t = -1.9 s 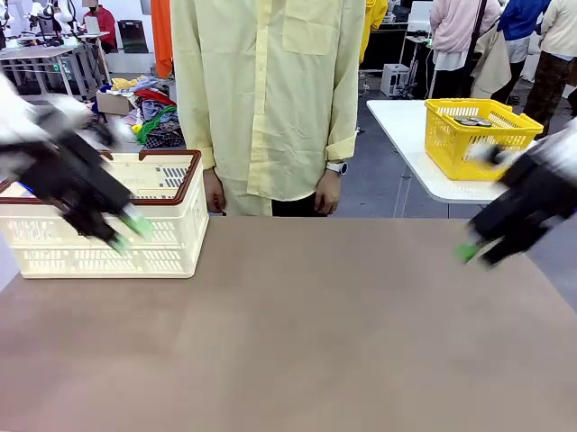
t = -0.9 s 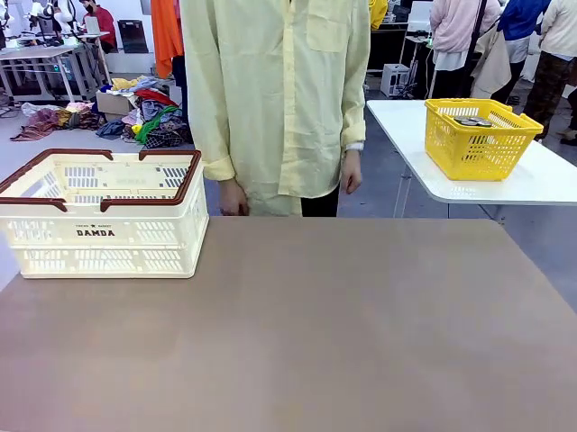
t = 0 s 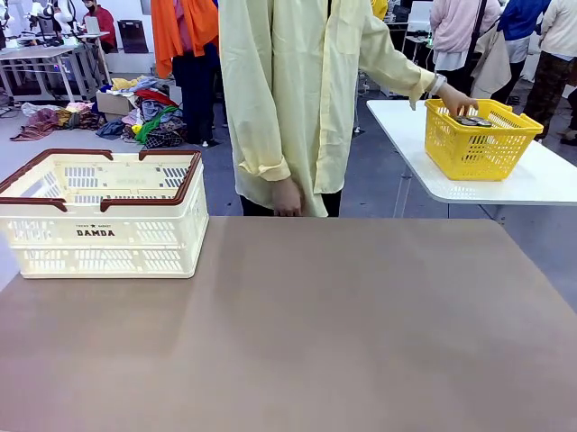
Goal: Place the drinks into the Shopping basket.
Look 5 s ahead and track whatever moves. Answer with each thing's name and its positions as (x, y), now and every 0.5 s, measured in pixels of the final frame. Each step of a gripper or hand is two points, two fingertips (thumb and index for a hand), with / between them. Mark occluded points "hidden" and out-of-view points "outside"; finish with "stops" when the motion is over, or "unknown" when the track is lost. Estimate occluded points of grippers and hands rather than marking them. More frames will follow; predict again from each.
green soda can: (459, 137) (459, 99) (465, 118) (422, 234) (405, 305) (412, 321) (415, 322) stops
hand on the left: (300, 213)/(293, 218) (283, 213)/(277, 219) (270, 213)/(263, 219) (240, 192)/(235, 197) (225, 182)/(222, 186) (227, 190)/(224, 194) (238, 206)/(233, 211) (243, 213)/(237, 218) (244, 213)/(238, 217) (258, 212)/(252, 217) (272, 213)/(265, 218)
hand on the right: (454, 116)/(472, 113) (455, 95)/(471, 87) (467, 105)/(492, 99) (413, 237)/(445, 248) (388, 302)/(432, 320) (368, 251)/(400, 262) (345, 209)/(354, 213) (348, 215)/(355, 218) (345, 210)/(349, 215) (350, 194)/(350, 199) (450, 120)/(460, 118)
robot's right gripper: outside outside outside outside outside outside outside outside/(572, 184) (483, 229)/(436, 226) (450, 269)/(406, 272) (447, 267)/(403, 270)

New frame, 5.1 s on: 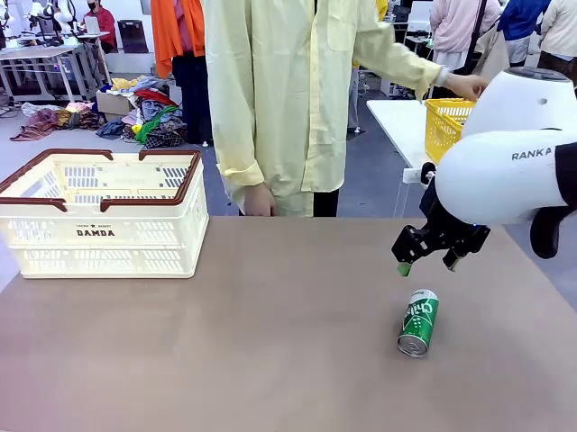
blue drink can: hidden hidden (460, 104) (377, 214) (311, 320) (311, 333) stops
hand on the left: (274, 213)/(268, 219) (277, 212)/(271, 218) (257, 212)/(251, 217) (237, 208)/(233, 212) (217, 196)/(215, 200) (219, 195)/(215, 199) (227, 211)/(222, 214) (240, 212)/(234, 216) (238, 212)/(233, 215) (238, 215)/(232, 220) (245, 213)/(239, 217)
hand on the right: (474, 102)/(488, 99) (467, 111)/(483, 107) (450, 95)/(470, 88) (368, 189)/(385, 202) (300, 286)/(316, 315) (311, 274)/(328, 297) (348, 200)/(354, 202) (340, 201)/(343, 205) (339, 212)/(344, 217) (348, 215)/(353, 220) (349, 208)/(353, 213)
robot's right gripper: (447, 267)/(403, 270) (476, 292)/(424, 283) (459, 308)/(411, 287) (465, 298)/(420, 275) outside outside outside (504, 322)/(456, 298) (460, 339)/(404, 341) (465, 323)/(411, 309) (453, 314)/(405, 296)

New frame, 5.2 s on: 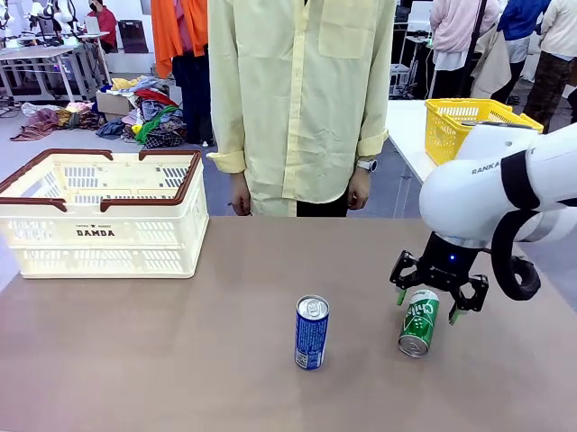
green soda can: (418, 323) (418, 323) (418, 323) (419, 309) (426, 250) (421, 243) (370, 223) (283, 230) (245, 276) (240, 298) (242, 303)
hand on the left: (248, 212)/(243, 216) (240, 206)/(235, 210) (232, 204)/(226, 209) (230, 206)/(224, 211) (232, 207)/(227, 211) (231, 209)/(225, 212) (230, 212)/(225, 216) (229, 212)/(223, 216) outside outside outside
hand on the right: (350, 205)/(353, 210) (338, 201)/(343, 205) (330, 202)/(336, 206) (328, 206)/(334, 211) (330, 207)/(335, 212) (330, 209)/(335, 213) (329, 211)/(334, 215) stops
robot's right gripper: (449, 319)/(402, 300) (439, 337)/(394, 318) (427, 334)/(398, 322) (427, 329)/(400, 319) (434, 254)/(405, 244) (435, 260)/(406, 251) (378, 225)/(350, 218) (282, 229)/(254, 227) (254, 285)/(227, 287) (256, 297)/(230, 299) (262, 300)/(225, 303)

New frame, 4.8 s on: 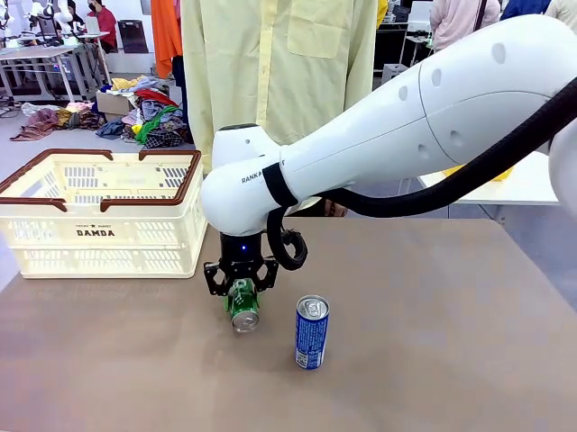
robot's left gripper: outside outside outside outside outside outside outside (43, 146)/(1, 179) (215, 194)/(165, 196) (215, 194)/(166, 196) (230, 231)/(178, 229)
robot's right gripper: (258, 302)/(230, 304) (266, 295)/(223, 299) (284, 254)/(240, 256) (401, 179)/(368, 161) (528, 218)/(528, 172) (525, 228)/(526, 182) stops

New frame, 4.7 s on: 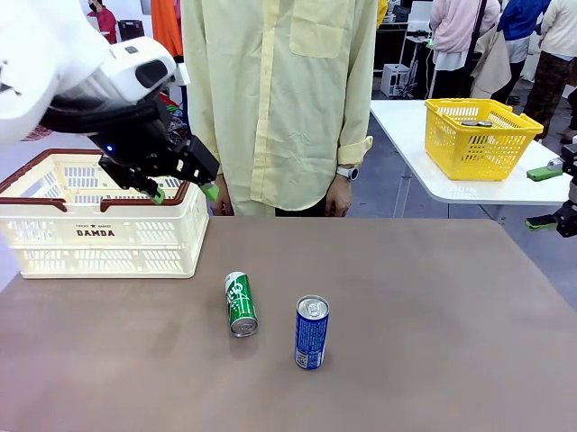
green soda can: (241, 304) (241, 304) (241, 304) (241, 304) (241, 304) (240, 304) (239, 304) (240, 301) (210, 225) (155, 162) (125, 146)
robot's left gripper: (215, 196)/(166, 198) (247, 259)/(196, 257) (266, 296)/(218, 298) (265, 315)/(221, 321) (261, 310)/(219, 318) (259, 304)/(218, 310) (253, 304)/(227, 308) (248, 305)/(234, 307) (262, 267)/(247, 267) (171, 149)/(157, 145) (141, 160)/(125, 157)

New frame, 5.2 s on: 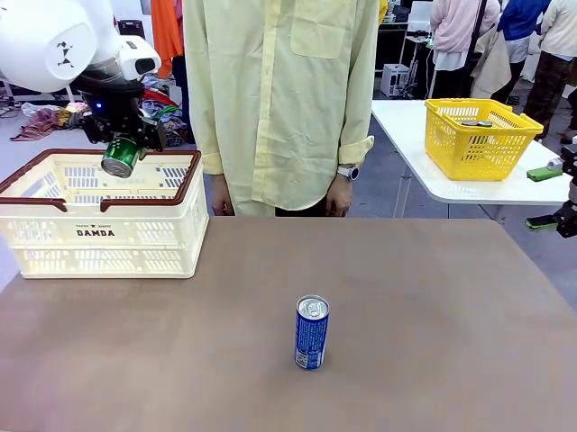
green soda can: (124, 150) (132, 167) (135, 185) (140, 205) (143, 209) (147, 213) (160, 232) (166, 239) stops
robot's left gripper: (143, 159)/(128, 156) (150, 174)/(136, 172) (151, 195)/(137, 194) (155, 211)/(142, 210) (157, 215)/(144, 215) (163, 216)/(141, 215) (166, 205)/(131, 204) (154, 158)/(123, 163) (43, 103)/(30, 128) outside outside

